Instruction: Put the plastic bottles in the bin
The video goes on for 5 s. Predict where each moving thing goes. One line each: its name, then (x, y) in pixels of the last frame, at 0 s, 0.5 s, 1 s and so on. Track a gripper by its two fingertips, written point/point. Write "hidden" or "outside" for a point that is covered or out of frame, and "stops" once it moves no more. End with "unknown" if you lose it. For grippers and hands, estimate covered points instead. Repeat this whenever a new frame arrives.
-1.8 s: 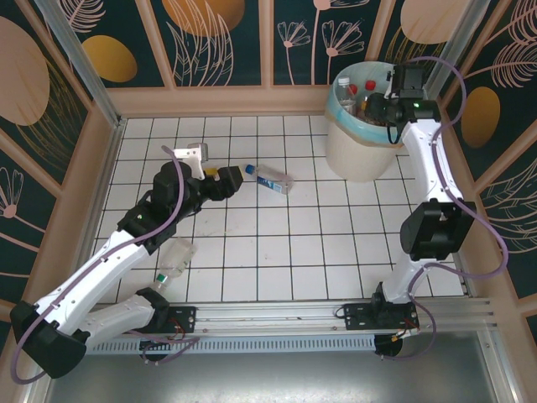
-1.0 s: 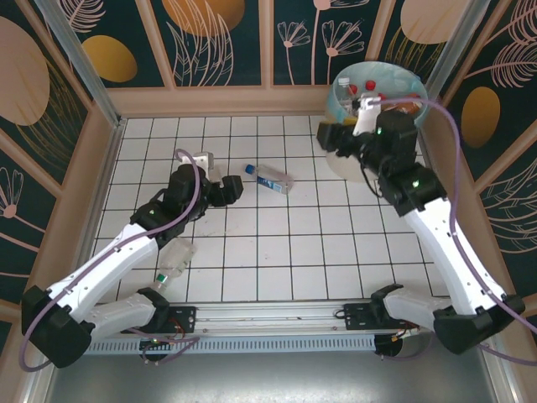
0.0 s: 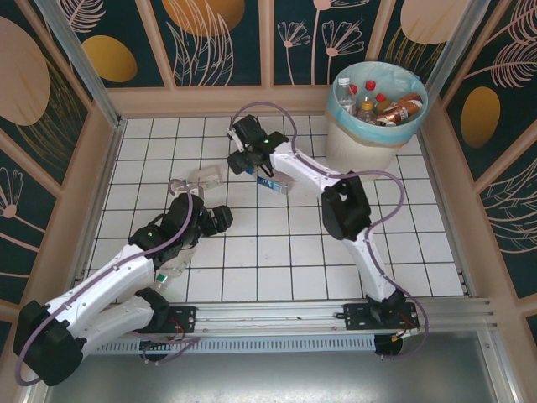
clear bottle with blue cap: (271, 179) (271, 179) (268, 182) (268, 184) (269, 184) (272, 182) (274, 181) (279, 183) (286, 181) (320, 132) (373, 97)
robot's left gripper: (204, 219)/(227, 213) (203, 219)/(226, 213) (204, 219)/(228, 213) (204, 218)/(228, 212) (206, 219)/(229, 213) (206, 218)/(229, 212) (206, 218)/(229, 212) (204, 210)/(228, 205) (203, 208)/(227, 203) (218, 180)/(240, 174) (248, 175)/(269, 173)
robot's right gripper: (236, 163)/(253, 153) (249, 170)/(262, 161) (250, 171)/(260, 164) (252, 174)/(262, 168) (248, 173)/(260, 166) (252, 176)/(262, 171) (253, 175)/(263, 170) (257, 171)/(267, 166) (260, 173)/(271, 169) (297, 96)/(312, 92) (365, 56)/(384, 55)

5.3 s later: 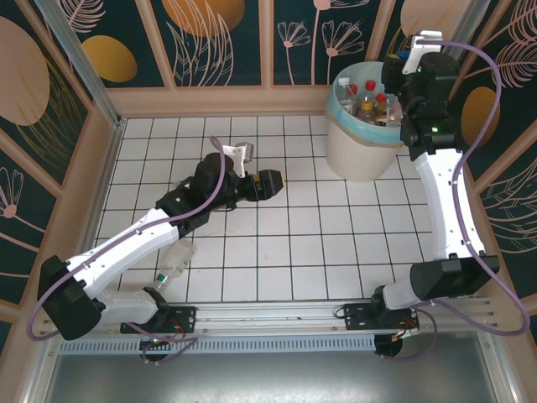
clear bottle with blue cap: (396, 94) (393, 93) (373, 91) (360, 97) (361, 100) stops
robot's left gripper: (262, 177)/(282, 176) (260, 182)/(280, 180) (255, 183)/(276, 181) (252, 189)/(274, 188) (252, 191)/(274, 189) (249, 189)/(272, 188) (241, 187)/(264, 185) (209, 190)/(233, 184) (165, 214)/(188, 202) (137, 206)/(168, 190) (117, 176)/(146, 157)
robot's right gripper: (394, 57)/(413, 58) (398, 55)/(416, 58) (371, 58)/(388, 59) (359, 59)/(385, 60) (346, 70)/(360, 69) (365, 89)/(373, 90) (366, 92)/(373, 93) (343, 64)/(367, 65) (224, 205)/(233, 179) (195, 283)/(187, 254) (174, 284)/(161, 257)

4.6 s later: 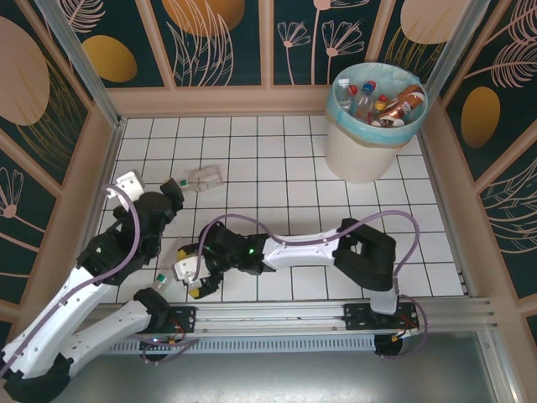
clear square bottle with green label: (174, 263) (174, 263) (174, 263) (174, 263) hidden hidden hidden hidden hidden (318, 116) (348, 96)
robot's left gripper: (135, 198)/(166, 183) (109, 179)/(136, 159) (120, 197)/(145, 178) (121, 198)/(146, 180) (119, 198)/(144, 180) (110, 198)/(136, 179) (109, 199)/(135, 179) (109, 199)/(135, 180) (122, 194)/(146, 178) (178, 165)/(201, 159) (269, 121)/(294, 126)
robot's right gripper: (190, 289)/(181, 260) (167, 282)/(153, 255) (163, 280)/(149, 257) (172, 268)/(162, 251) (191, 254)/(183, 235) (179, 270)/(171, 249) (181, 265)/(174, 246) (185, 253)/(181, 242) (193, 227)/(194, 214) (269, 110)/(281, 100) (355, 51)/(370, 49)

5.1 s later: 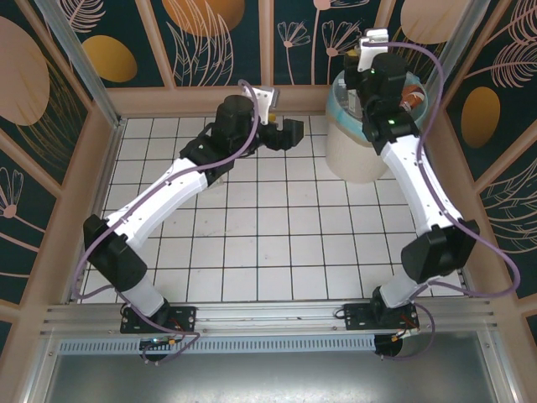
clear square bottle with green label: (356, 91) (352, 97) hidden hidden (362, 80) hidden hidden (380, 94) (384, 105) hidden hidden
white bin with blue liner: (373, 123) (373, 123) (371, 124) (370, 124) (370, 124) (370, 124) (370, 124) (371, 126) (377, 132) (384, 136) (386, 136)
robot's left gripper: (275, 117)/(300, 123) (275, 133)/(300, 145) (267, 137)/(294, 148) (264, 134)/(292, 145) (263, 136)/(291, 145) (263, 136)/(291, 145) (263, 137)/(292, 146) (264, 139)/(292, 148) (265, 142)/(293, 150) (266, 142)/(294, 151) (259, 137)/(288, 145)
robot's right gripper: (355, 53)/(370, 51) (354, 67)/(368, 64) (348, 78)/(361, 75) (347, 66)/(361, 63) (352, 38)/(365, 37) (354, 46)/(368, 44) (358, 68)/(380, 64) (361, 85)/(366, 84) (373, 101)/(377, 102) (373, 103)/(378, 104) (354, 88)/(366, 89)

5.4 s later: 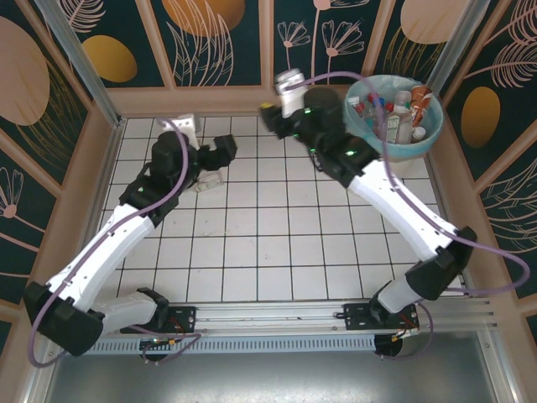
clear square bottle with green label: (199, 181) (199, 181) (199, 181) (206, 185) (215, 195) (213, 194) (212, 191) (226, 174) (239, 157) (274, 129) (344, 89)
robot's left gripper: (201, 141)/(230, 137) (152, 199)/(168, 180) (165, 196)/(173, 176) (162, 190)/(171, 170) (156, 191)/(171, 174) (147, 200)/(165, 183) (144, 202)/(162, 184) (145, 202)/(163, 185) (150, 204)/(168, 187) (168, 170)/(182, 155) (264, 137)/(283, 134)
robot's right gripper: (266, 104)/(281, 96) (172, 169)/(181, 156) (185, 171)/(196, 160) (202, 183)/(213, 173) (202, 198)/(214, 184) (197, 205)/(206, 188) (208, 205)/(216, 189) (220, 212)/(231, 198) (224, 196)/(236, 187) (251, 107)/(269, 98) (362, 47)/(385, 44)

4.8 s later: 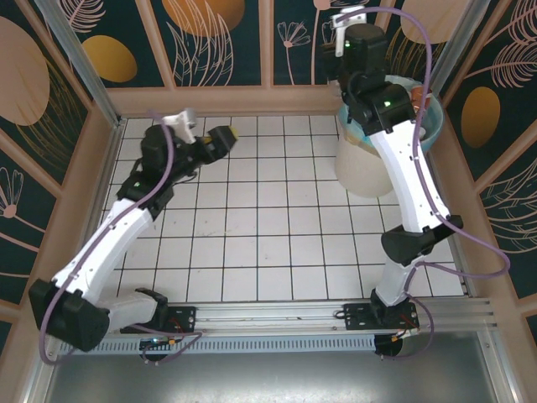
clear square bottle with green label: (344, 89) hidden hidden hidden (372, 103) (367, 109) stops
robot's left gripper: (217, 139)/(234, 131) (282, 150)/(302, 149) (278, 150)/(300, 149) (275, 153)/(296, 153) (270, 152)/(291, 152) (267, 158)/(289, 158) (268, 155)/(291, 155) (264, 157)/(288, 157) (256, 155)/(281, 155) (251, 158)/(277, 157) (245, 160)/(271, 159)
robot's right gripper: (331, 46)/(355, 42) (364, 52)/(386, 49) (357, 72)/(380, 70) (370, 92)/(392, 94) (381, 64)/(408, 72) (372, 85)/(386, 88) (360, 76)/(382, 79) (353, 88)/(368, 90) (354, 86)/(371, 89) (355, 87)/(372, 90) (359, 88)/(375, 91)

